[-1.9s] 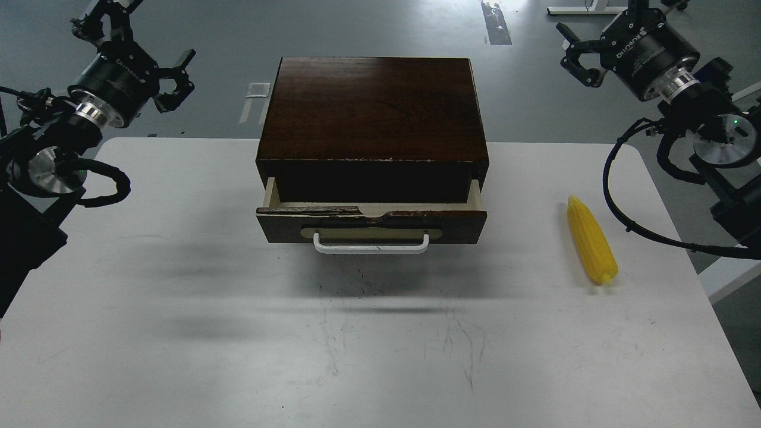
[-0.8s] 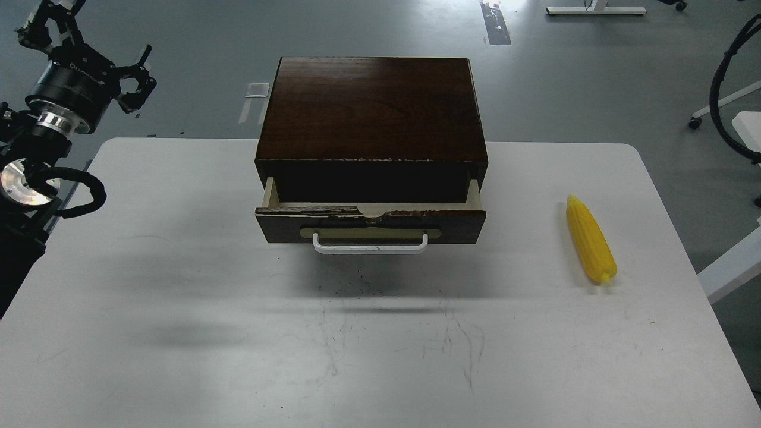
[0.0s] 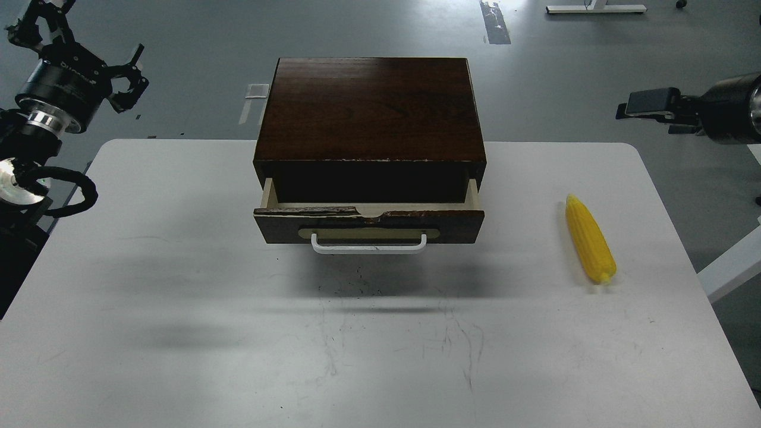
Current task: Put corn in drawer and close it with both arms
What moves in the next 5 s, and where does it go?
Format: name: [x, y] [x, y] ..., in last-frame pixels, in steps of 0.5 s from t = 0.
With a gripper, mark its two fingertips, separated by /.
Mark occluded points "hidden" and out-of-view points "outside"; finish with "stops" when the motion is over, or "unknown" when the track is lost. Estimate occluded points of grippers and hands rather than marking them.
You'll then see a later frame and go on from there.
yellow corn cob: [591, 240] [591, 240] [591, 240] [591, 240] [590, 240] [590, 240] [593, 235] [622, 202] [683, 76] [579, 22] [413, 90]
robot's left gripper: outside/[129, 40] outside/[120, 39] outside/[124, 46] [70, 15]/[129, 60] [69, 22]/[128, 67] [70, 27]/[128, 71] [71, 28]/[129, 71] [64, 25]/[123, 69] [49, 16]/[110, 62] outside/[78, 44] outside/[70, 41]
robot's right gripper: [620, 111]/[666, 125] [625, 180]/[670, 191] [612, 206]/[654, 219] [587, 217]/[626, 231] [578, 237]/[613, 248] [577, 243]/[603, 251] [584, 248]/[597, 251] [612, 221]/[623, 224] [690, 91]/[703, 94] [584, 23]/[593, 19] [416, 107]/[421, 97]

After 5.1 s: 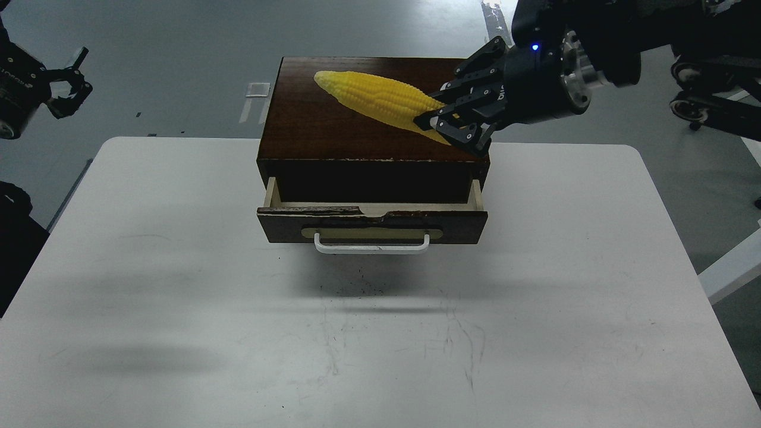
yellow corn cob: [385, 105] [384, 154] [379, 161] [367, 173] [352, 164] [345, 163] [346, 164] hidden [341, 163] [354, 194] [361, 201]
robot's left gripper: outside/[72, 42] outside/[71, 42] outside/[52, 34] outside/[51, 36] outside/[54, 38] outside/[53, 45] outside/[54, 47] outside/[51, 46] outside/[49, 46] outside/[72, 23] outside/[134, 9]
robot's right gripper: [420, 124]/[424, 113] [416, 172]/[419, 159] [411, 176]/[414, 161] [406, 186]/[407, 170] [386, 181]/[387, 165] [380, 183]/[382, 155] [380, 188]/[383, 148] [381, 188]/[386, 128] outside outside outside/[696, 4]

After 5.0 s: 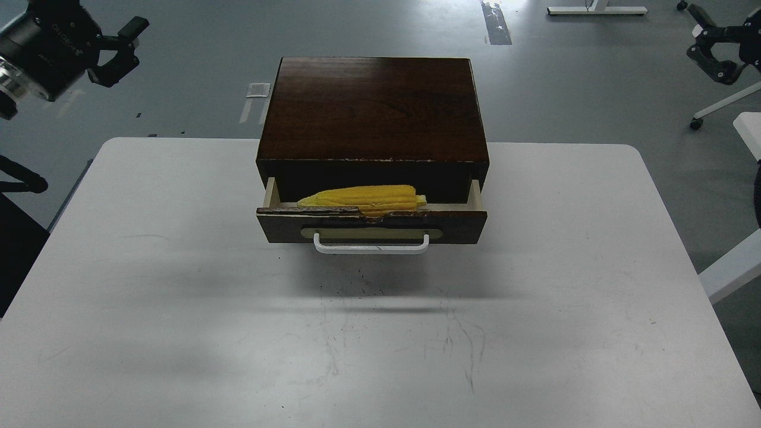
robot's left gripper: outside/[138, 8] [289, 44]/[281, 80] [406, 204]/[378, 169] [400, 248]/[382, 189] [424, 315]/[411, 258] [407, 300]/[390, 248] [406, 293]/[404, 287] [387, 280]/[387, 280] [380, 268]/[380, 268] [379, 250]/[379, 250] [371, 242]/[371, 242]
robot's right gripper: outside/[701, 5] outside/[730, 76] outside/[743, 81] outside/[746, 83] outside/[758, 90] outside/[756, 91] outside/[757, 93] outside/[756, 94] stops

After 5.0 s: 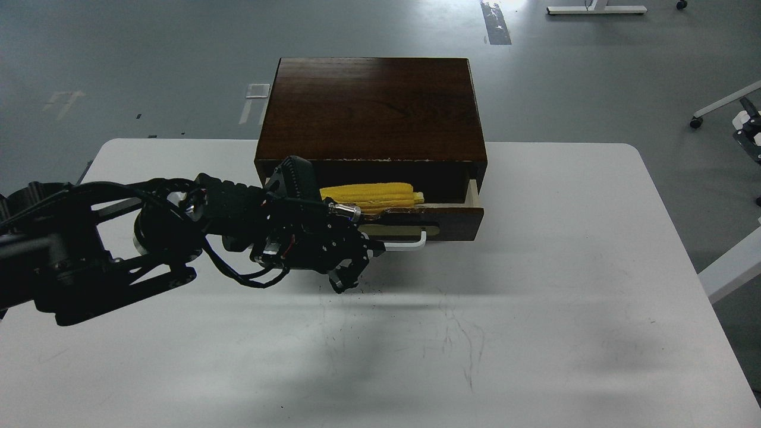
dark wooden drawer with white handle: [370, 212] [369, 207] [369, 203] [369, 197] [371, 190] stops
robot's left gripper: [371, 242]/[371, 242] [370, 239]/[370, 239] [359, 227]/[359, 227] [350, 221]/[350, 221] [345, 216]/[345, 216] [343, 208]/[343, 208] [341, 204]/[341, 204] [341, 203]/[341, 203] [357, 215]/[357, 215] [256, 1]/[236, 34] outside
robot's right gripper: outside/[751, 98] outside/[752, 98] outside/[748, 97] outside/[747, 97] outside/[748, 102] outside/[747, 104] outside/[749, 103] outside/[750, 104] outside/[753, 103] outside outside

